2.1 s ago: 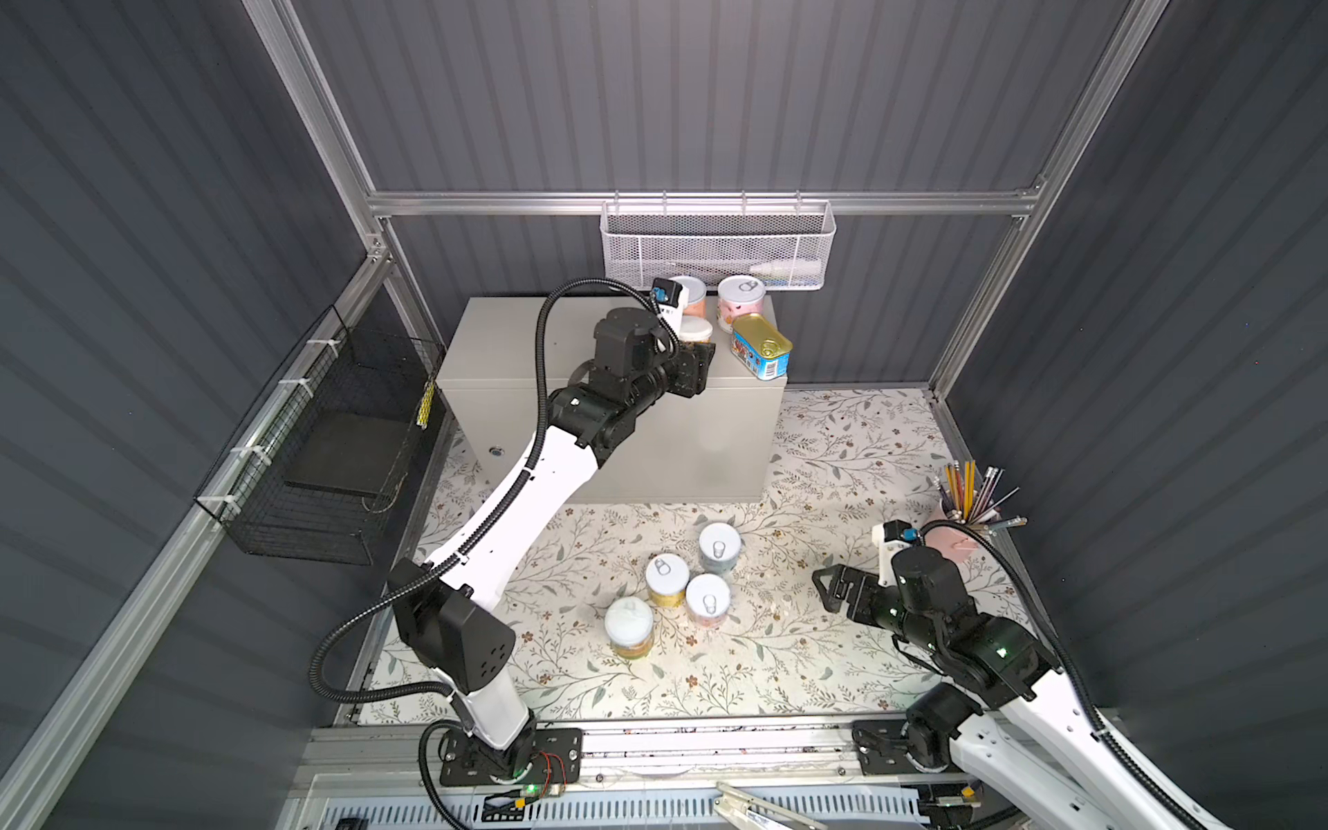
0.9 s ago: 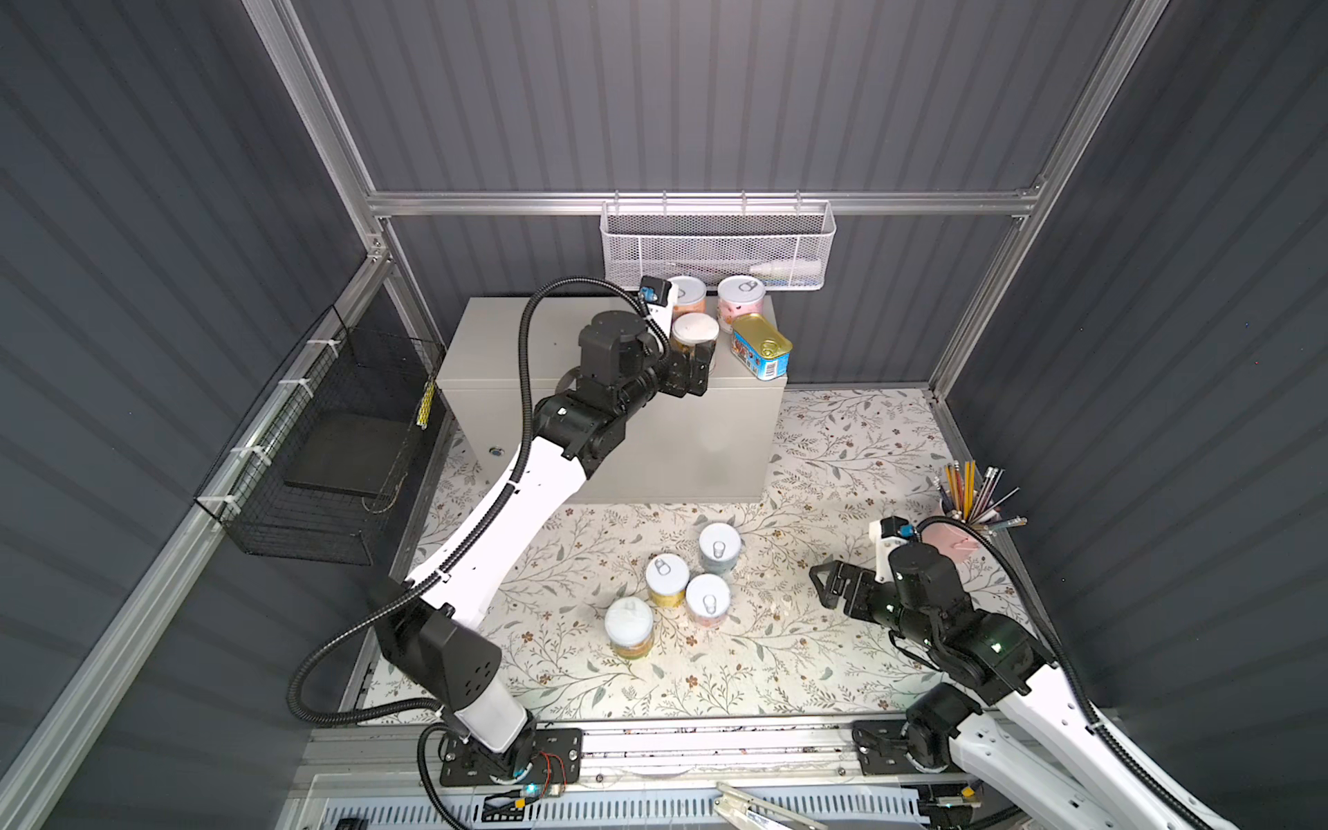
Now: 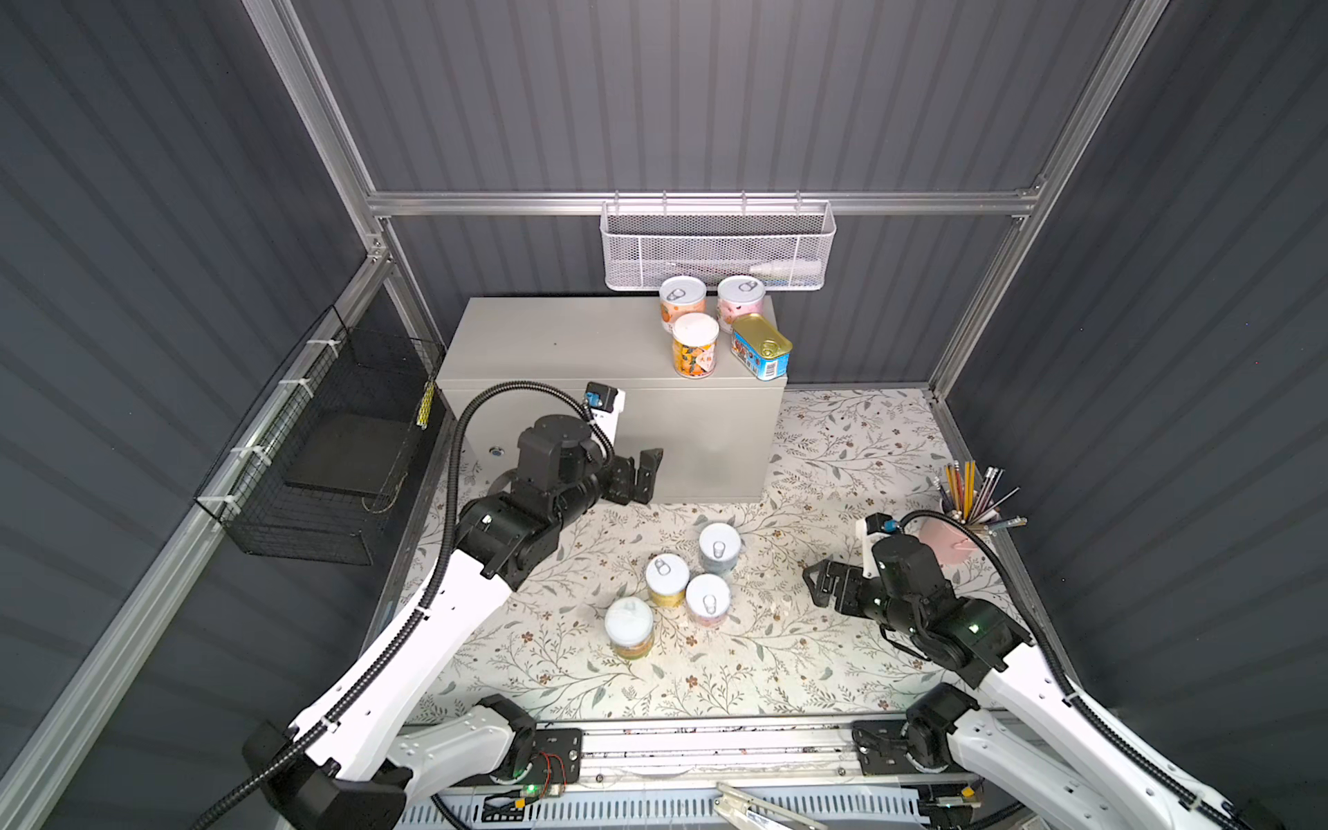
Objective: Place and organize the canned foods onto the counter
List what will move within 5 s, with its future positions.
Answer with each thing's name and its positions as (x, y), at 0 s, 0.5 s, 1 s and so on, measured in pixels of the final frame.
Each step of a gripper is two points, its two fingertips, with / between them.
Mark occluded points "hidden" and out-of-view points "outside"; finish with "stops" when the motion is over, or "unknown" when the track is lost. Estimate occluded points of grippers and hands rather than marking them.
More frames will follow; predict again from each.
large yellow and green can: (631, 627) (631, 627) (631, 627) (631, 627) (631, 627) (631, 627) (631, 627) (632, 626) (644, 622) (669, 602) (707, 579)
robot's left gripper: (602, 436)/(660, 453) (596, 500)/(651, 508) (586, 513)/(642, 514) (542, 536)/(601, 526) (517, 562)/(577, 546) (497, 577)/(559, 556) (496, 586)/(558, 566) (498, 586)/(559, 566) (506, 577)/(567, 560) (525, 568)/(585, 558) (556, 554)/(613, 551)
robot's right gripper: (804, 573)/(852, 582) (776, 581)/(824, 580) (730, 601)/(778, 586) (695, 620)/(740, 594) (641, 649)/(682, 610) (612, 650)/(652, 610) (609, 644)/(646, 607) (610, 639)/(644, 607) (626, 636)/(661, 607) (648, 605)/(685, 583) (691, 577)/(729, 564)

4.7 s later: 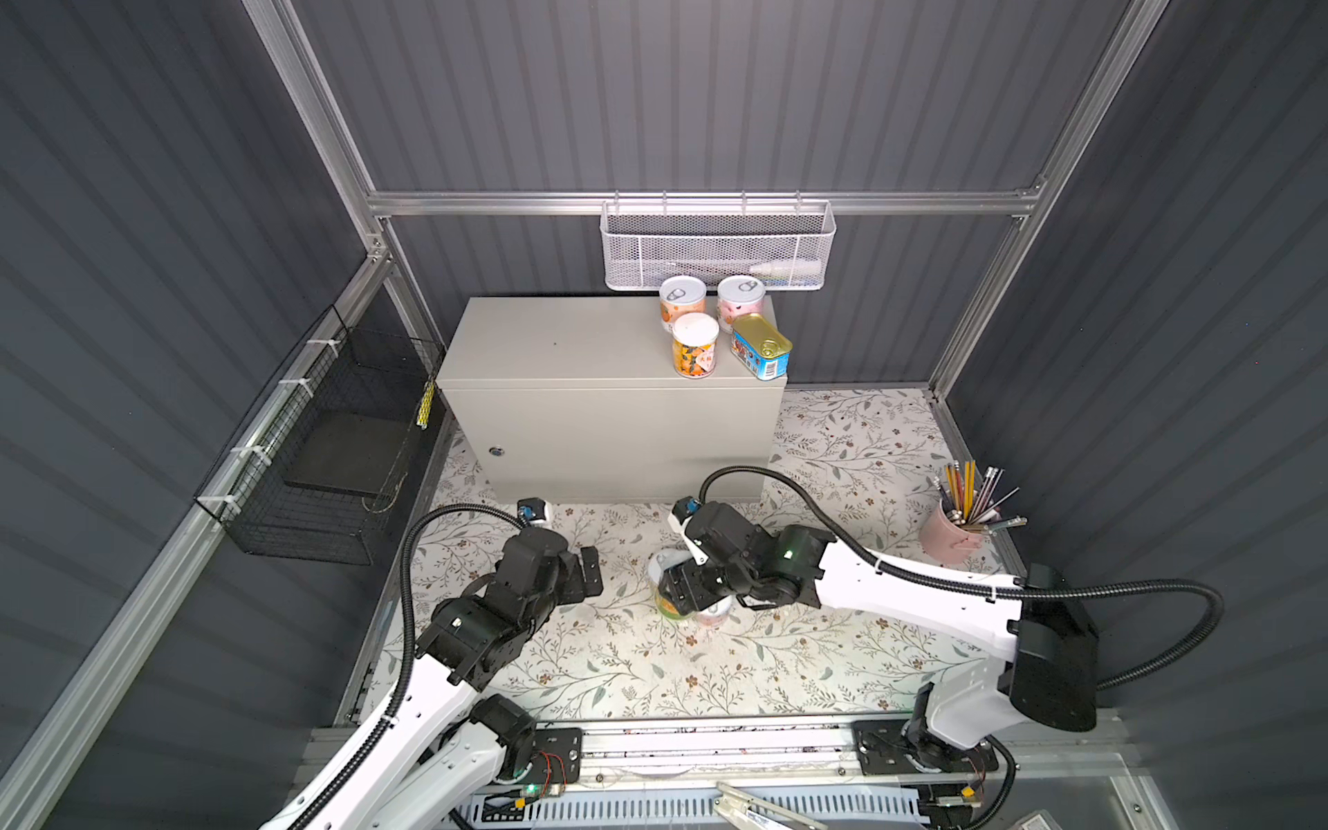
large yellow and green can: (681, 589) (725, 572) (749, 569) (749, 579) (747, 579) (747, 575) (749, 573) (749, 573) (746, 570) (735, 559) (725, 554)
robot's left gripper: (537, 561)/(596, 554) (572, 550)/(626, 548) (646, 559)/(694, 574) (700, 555)/(737, 593) (720, 563)/(746, 600) (734, 566)/(759, 600) (742, 565)/(766, 598) (750, 565)/(773, 594) (741, 557)/(767, 585) (729, 547)/(758, 572) (717, 546)/(748, 569)
robot's right gripper: (661, 591)/(698, 572) (710, 566)/(748, 555) (733, 565)/(770, 557) (735, 573)/(768, 566) (732, 571)/(764, 566) (733, 569)/(765, 566) (736, 567)/(769, 566) (737, 566)/(769, 566) (734, 560)/(764, 558) (735, 551)/(767, 549) (750, 551)/(788, 549)

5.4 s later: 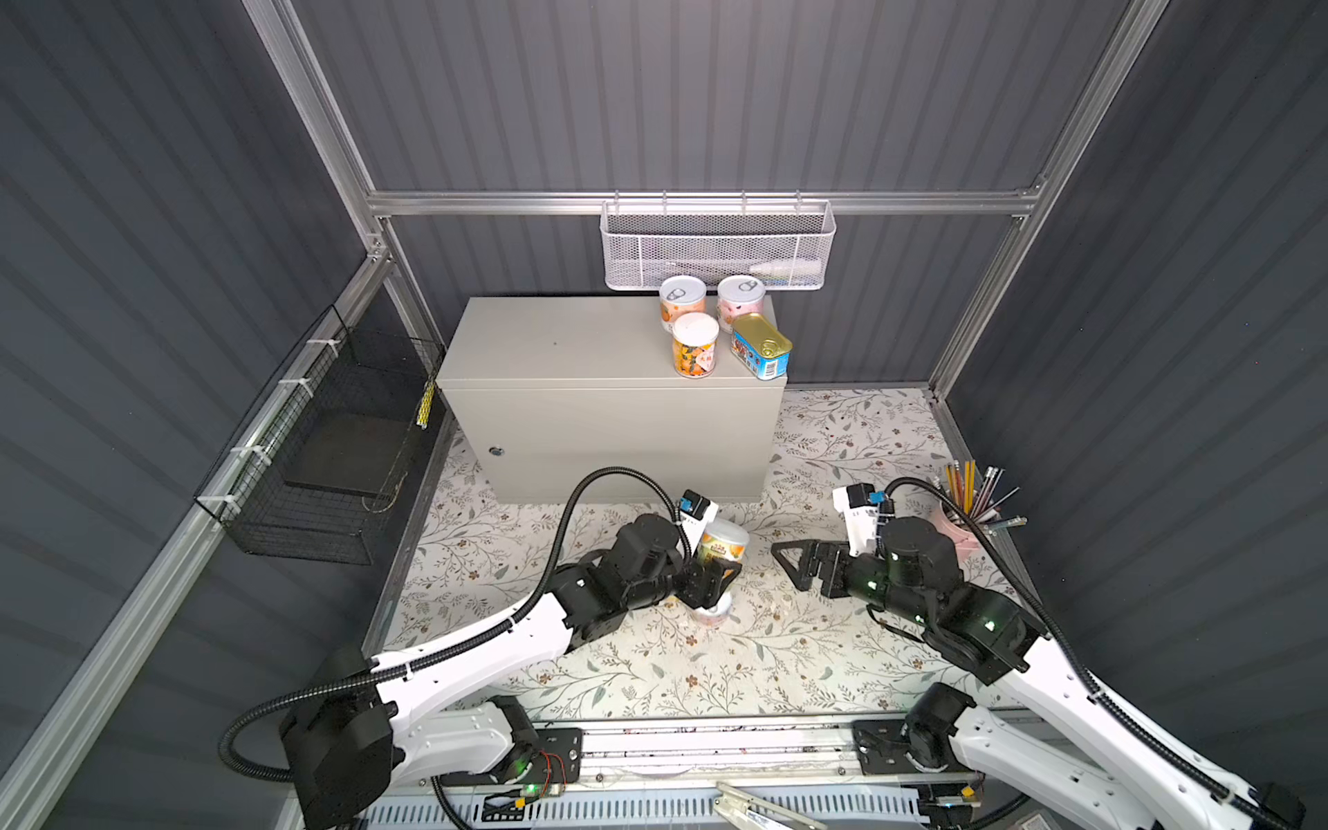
large yellow and green can: (720, 556) (721, 531) (713, 503) (701, 451) (685, 390) (658, 344) (635, 323) (641, 313) (642, 302) stops
robot's left gripper: (706, 547)/(739, 568) (705, 523)/(741, 543) (698, 505)/(737, 524) (675, 453)/(720, 473) (675, 395)/(722, 417) (629, 343)/(675, 357) (609, 328)/(651, 335) (621, 316)/(660, 323) (621, 302)/(660, 308) (610, 295)/(663, 302) (597, 295)/(652, 302)
robot's right gripper: (773, 548)/(812, 548) (799, 548)/(846, 547) (784, 545)/(830, 542) (771, 534)/(815, 528) (779, 536)/(823, 529) (786, 540)/(830, 532) (789, 545)/(834, 538) (786, 547)/(832, 540) (783, 547)/(829, 540) stops

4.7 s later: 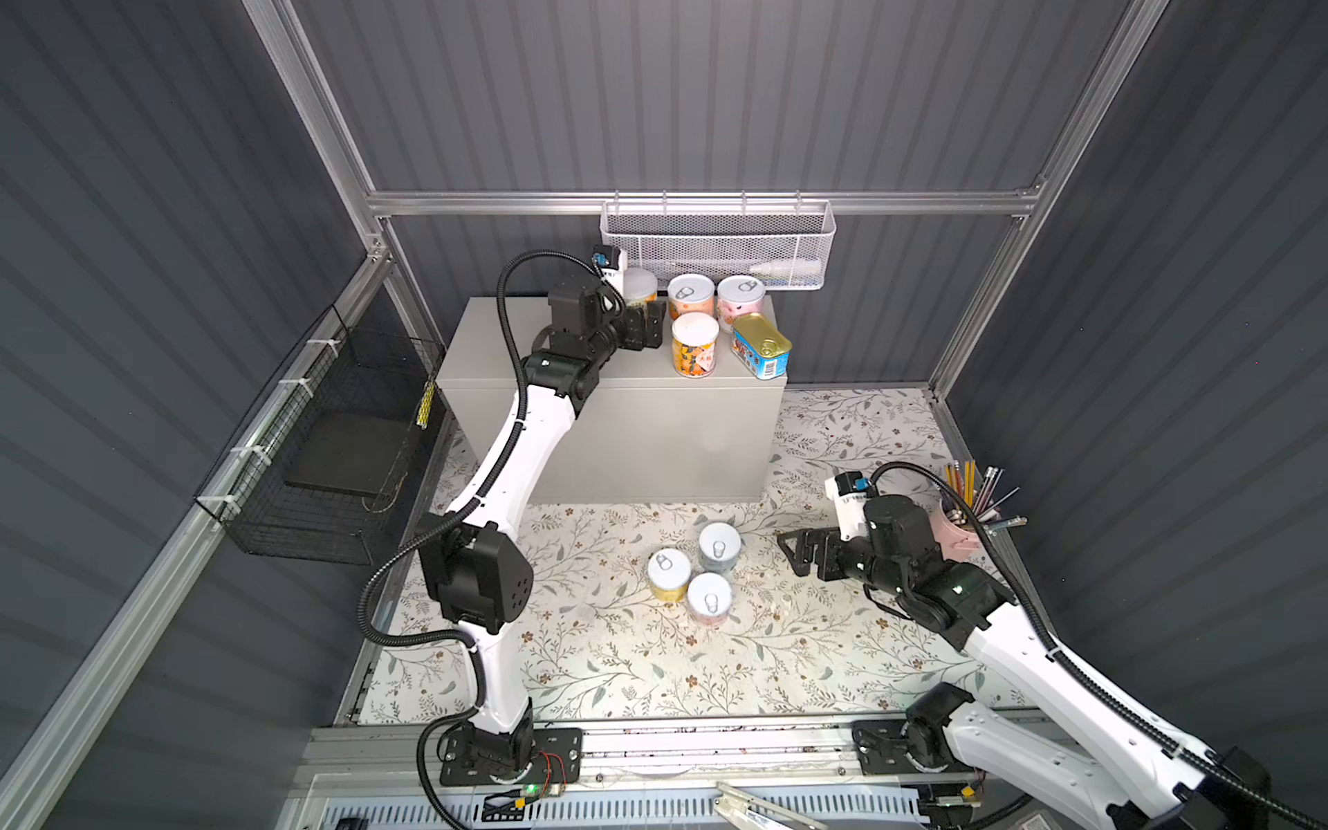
robot's left gripper: (609, 297)/(661, 304) (589, 292)/(646, 299) (570, 332)/(629, 339) (546, 423)/(606, 431) (546, 503)/(602, 503) (556, 510)/(609, 505) (554, 511)/(607, 506) (549, 513)/(603, 508) (546, 519)/(601, 513) (547, 528)/(600, 523) (556, 527)/(608, 523)
robot's right gripper: (778, 539)/(824, 535) (778, 538)/(823, 536) (787, 546)/(832, 545) (786, 572)/(830, 575) (740, 587)/(785, 584) (706, 604)/(753, 590) (690, 614)/(735, 594) (689, 610)/(728, 592) (688, 606)/(725, 590) (695, 606)/(732, 590) (712, 607)/(749, 594)

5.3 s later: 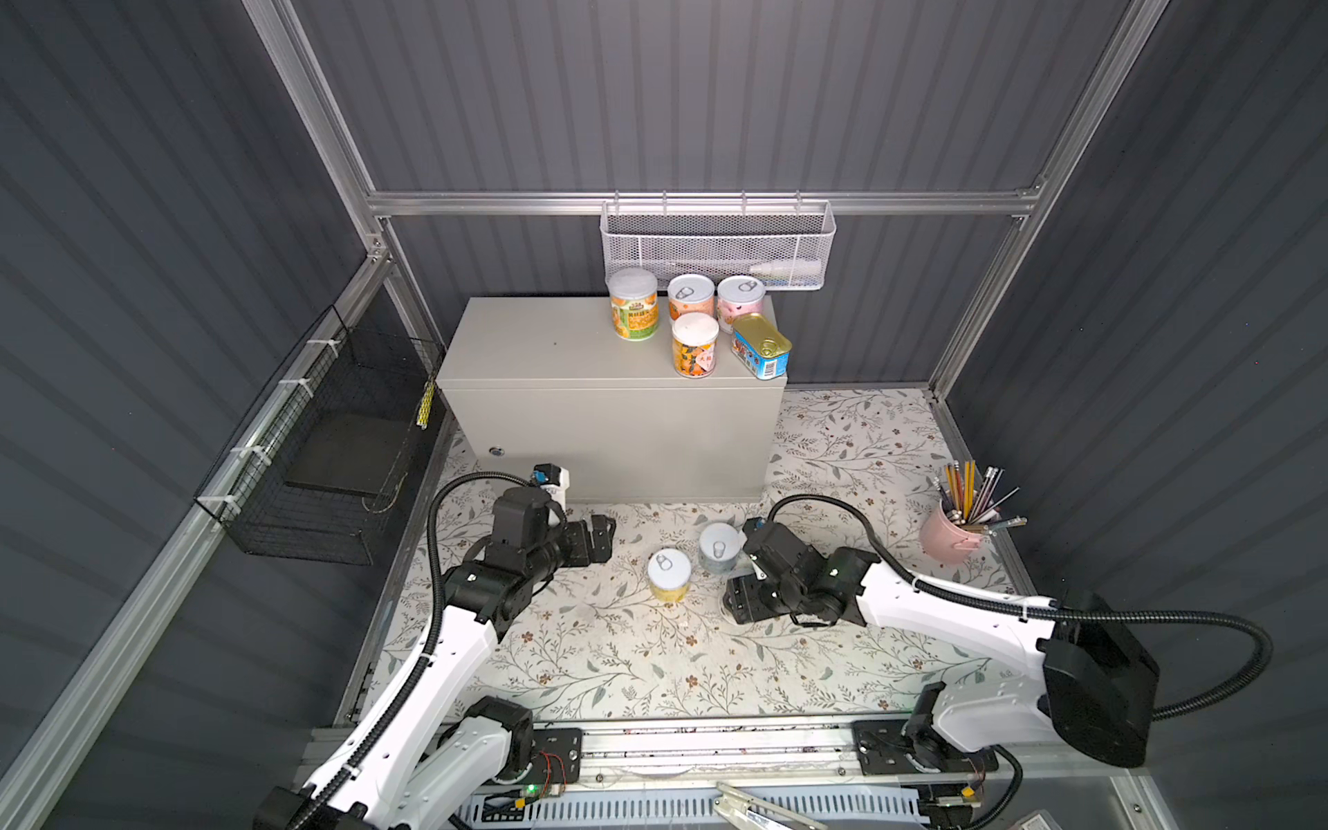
pink pull-tab can: (745, 598) (765, 585) (771, 581) (767, 583) (765, 582) (764, 580) (763, 579) (761, 579) (761, 577) (761, 570) (757, 561)
robot's left gripper: (561, 526)/(613, 523) (583, 520)/(631, 523) (613, 521)/(653, 530) (671, 538)/(705, 564) (698, 550)/(726, 582) (727, 569)/(749, 604) (744, 567)/(765, 599) (751, 569)/(771, 602) (754, 568)/(773, 598) (751, 561)/(772, 588) (750, 561)/(773, 587)
robot's right gripper: (726, 602)/(763, 593) (756, 575)/(793, 571) (762, 579)/(797, 576) (755, 576)/(788, 573) (754, 578)/(786, 575) (750, 578)/(781, 576) (751, 579)/(781, 578) (749, 578)/(778, 578) (749, 575)/(778, 575) (747, 567)/(780, 568) (751, 564)/(790, 564)

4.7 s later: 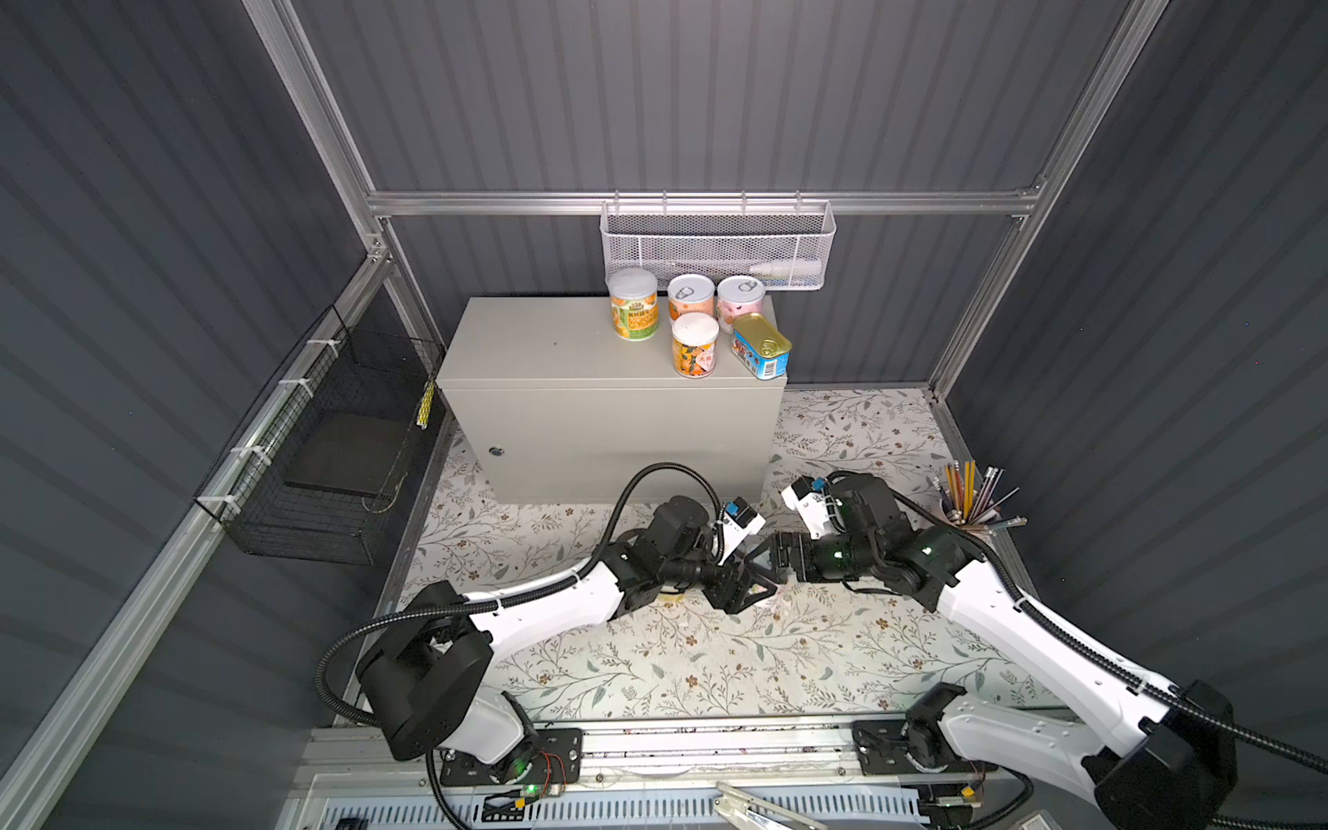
pink pull-tab can: (761, 566) (754, 556) (744, 537) (715, 490) (663, 418) (631, 336) (618, 320) (636, 331) stops
robot's left gripper: (750, 561)/(773, 588) (744, 558)/(769, 584) (736, 528)/(764, 555) (690, 484)/(726, 514) (613, 407)/(660, 428) (597, 334)/(646, 349) (595, 318)/(639, 329) (617, 329)/(657, 338) (607, 327)/(662, 337) (586, 329)/(645, 339) (553, 373)/(616, 379)
robot's right gripper: (745, 564)/(783, 564) (756, 566)/(796, 566) (769, 556)/(809, 553) (782, 530)/(827, 528) (781, 521)/(826, 519) (787, 531)/(832, 528) (799, 546)/(843, 544) (807, 561)/(852, 561) (809, 566)/(855, 569) (801, 568)/(845, 573) (797, 577)/(841, 582)

